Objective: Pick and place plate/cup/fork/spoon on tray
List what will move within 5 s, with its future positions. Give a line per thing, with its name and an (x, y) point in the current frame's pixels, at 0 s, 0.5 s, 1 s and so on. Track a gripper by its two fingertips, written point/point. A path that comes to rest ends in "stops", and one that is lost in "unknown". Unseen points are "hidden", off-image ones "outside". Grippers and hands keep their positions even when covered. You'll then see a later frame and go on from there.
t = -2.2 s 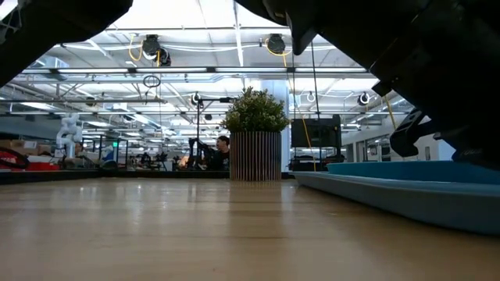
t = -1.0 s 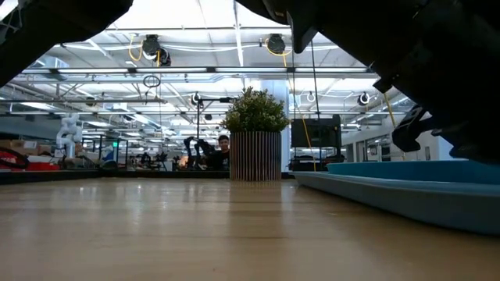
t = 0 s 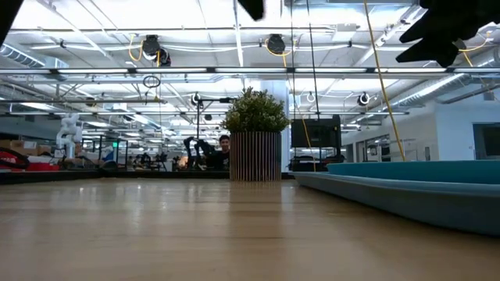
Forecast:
robot's left gripper: (259, 21)/(259, 18) outside (324, 22)/(326, 21) (335, 56)/(337, 54) (285, 104)/(286, 103) (291, 99)/(291, 99) (297, 113)/(297, 113) (300, 138)/(299, 138) (295, 153)/(294, 155) (284, 165)/(284, 166) (298, 158)/(287, 172)
robot's right gripper: (401, 39)/(399, 56) (399, 40)/(398, 57) (388, 40)/(386, 53) (389, 34)/(387, 47) (379, 28)/(374, 41) (399, 69)/(400, 73) outside outside outside outside outside

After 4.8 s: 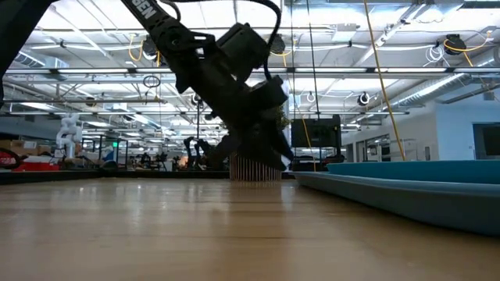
grey-blue tray: (430, 197) (430, 197) (430, 197) (430, 197) (427, 197) (419, 196) (413, 196) (408, 196) (402, 196) (392, 195) (392, 195)
teal plate: (426, 173) (426, 173) (426, 173) (426, 173) (420, 173) (407, 173) (396, 172) (387, 171) (374, 171) (355, 172) (355, 172)
robot's left gripper: (293, 160)/(286, 171) (301, 167)/(291, 179) (301, 171)/(296, 177) (296, 175)/(294, 177) (289, 178)/(287, 181) (277, 179)/(275, 182) (266, 181)/(265, 183) (256, 187)/(254, 189) (243, 183)/(242, 185) (227, 165)/(225, 166) (252, 143)/(252, 145)

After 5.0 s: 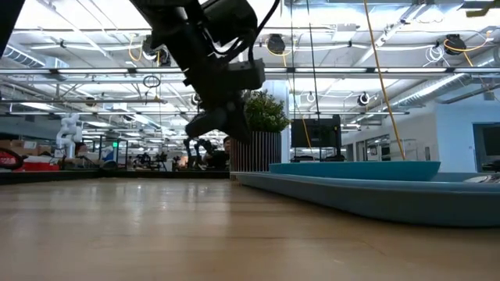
grey-blue tray: (392, 195) (392, 195) (392, 195) (392, 195) (392, 195) (392, 195) (392, 195) (389, 196) (386, 197) (379, 200) (372, 202)
teal plate: (355, 172) (355, 172) (355, 172) (355, 172) (355, 172) (355, 172) (355, 172) (351, 172) (348, 172) (346, 172) (342, 172)
metal spoon: (481, 180) (481, 180) (481, 180) (481, 180) (481, 180) (481, 180) (481, 180) (484, 181) (487, 181) (493, 183) (498, 184)
robot's left gripper: (252, 143)/(251, 145) (265, 139)/(264, 141) (263, 141)/(263, 142) (262, 143)/(262, 144) (263, 142)/(263, 144) (262, 143)/(262, 145) (262, 144)/(261, 146) (262, 145)/(261, 146) (261, 145)/(260, 147) (267, 144)/(267, 145) (291, 121)/(291, 121)

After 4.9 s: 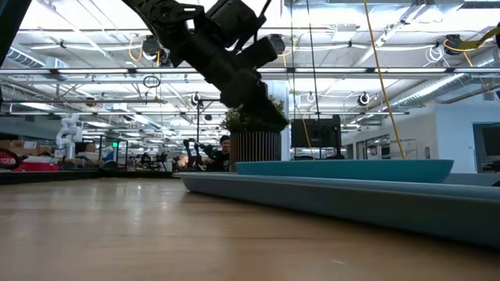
grey-blue tray: (374, 201) (364, 204) (352, 206) (332, 204) (312, 200) (299, 198) (285, 199) (266, 197) (259, 197) stops
teal plate: (345, 172) (332, 172) (317, 172) (298, 171) (274, 170) (260, 170) (248, 170) (219, 169) (213, 170) stops
metal spoon: (498, 184) (496, 184) (489, 182) (464, 181) (429, 178) (409, 177) (395, 178) (363, 176) (348, 176) stops
metal fork: hidden hidden hidden hidden (491, 181) (477, 180) (461, 180) (420, 178) (398, 178) stops
robot's left gripper: (287, 126)/(287, 126) (300, 93)/(300, 93) (298, 59)/(297, 58) (298, 55)/(298, 54) (301, 39)/(300, 37) (299, 18)/(299, 16) outside (229, 1)/outside (212, 3)/(210, 1) (211, 14)/(209, 11) (213, 39)/(212, 37)
robot's right gripper: outside outside outside outside/(497, 164) (455, 167)/(451, 165) (431, 160)/(428, 158) (418, 166)/(415, 164) (384, 163)/(381, 160) (369, 161)/(366, 159) (377, 154)/(375, 152) (440, 147)/(444, 147)

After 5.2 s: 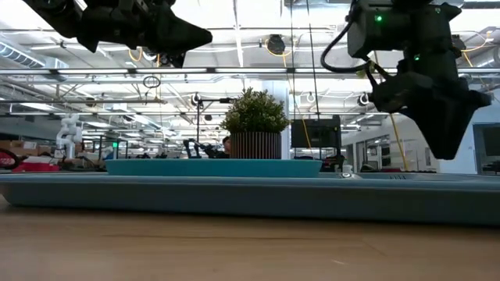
metal fork: (398, 178) (398, 178) (398, 178) (398, 178) (398, 178) (398, 178) (398, 178) (396, 178) (394, 178) (392, 178) (388, 177)
robot's left gripper: (213, 38)/(212, 36) (215, 35)/(214, 33) (214, 36)/(213, 35) (215, 41)/(214, 40) (215, 41)/(214, 41) (214, 43)/(213, 42) (213, 48)/(212, 47) stops
robot's right gripper: (444, 146)/(450, 147) (425, 144)/(432, 146) (423, 147)/(434, 147) (427, 147)/(441, 147) (436, 163)/(458, 163) (439, 163)/(454, 163) (430, 164)/(444, 165) (436, 172)/(449, 172) (433, 172)/(442, 172) (428, 172)/(436, 171) (422, 172)/(430, 172)

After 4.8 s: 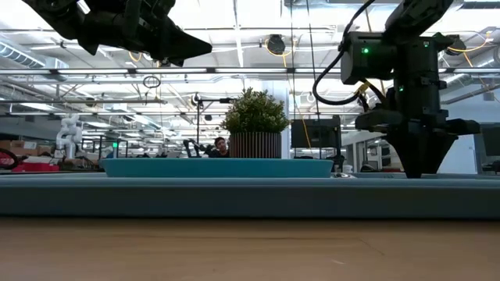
teal plate: (218, 170) (218, 170) (213, 170) (204, 170) (195, 170) (192, 170) stops
metal spoon: (342, 176) (340, 176) (334, 176) (328, 176) (325, 176) (325, 176) (321, 176) (316, 176) stops
metal fork: (388, 177) (386, 177) (379, 177) (372, 177) (369, 177) (369, 177) (367, 177) (361, 176) stops
robot's right gripper: (423, 172)/(430, 172) (420, 172)/(428, 171) (407, 172)/(414, 172) (399, 171)/(407, 172) (403, 171)/(412, 172) (407, 179)/(414, 180) (401, 179)/(408, 180) (396, 178)/(403, 179) (397, 178)/(404, 179) (390, 175)/(406, 177) (381, 156)/(401, 161)

